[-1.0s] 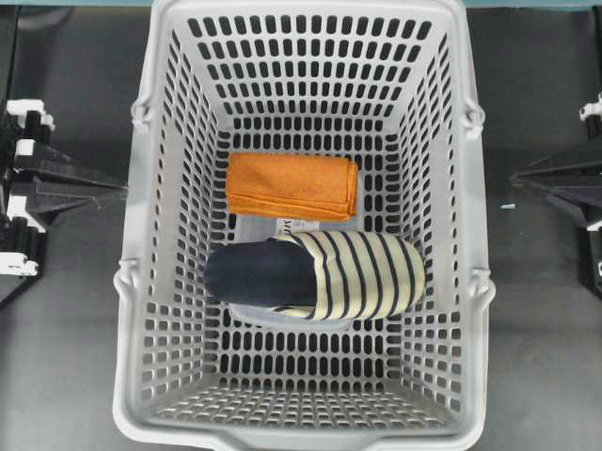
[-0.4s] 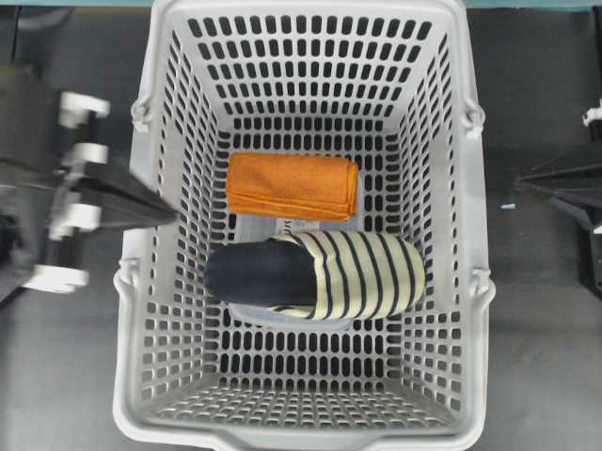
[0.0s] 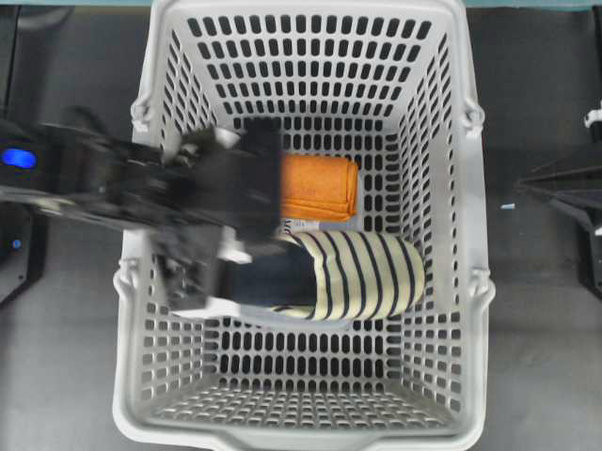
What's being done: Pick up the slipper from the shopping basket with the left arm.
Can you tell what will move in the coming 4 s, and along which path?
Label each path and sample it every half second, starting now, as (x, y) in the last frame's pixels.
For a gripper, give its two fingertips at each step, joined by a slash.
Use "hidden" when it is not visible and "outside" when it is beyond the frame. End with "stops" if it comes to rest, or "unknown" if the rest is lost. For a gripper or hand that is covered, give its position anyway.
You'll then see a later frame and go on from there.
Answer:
robot's left gripper: (286, 244)/(286, 252) (350, 239)/(345, 316) (348, 255)/(345, 323) (353, 274)/(353, 283) (353, 245)/(353, 255) stops

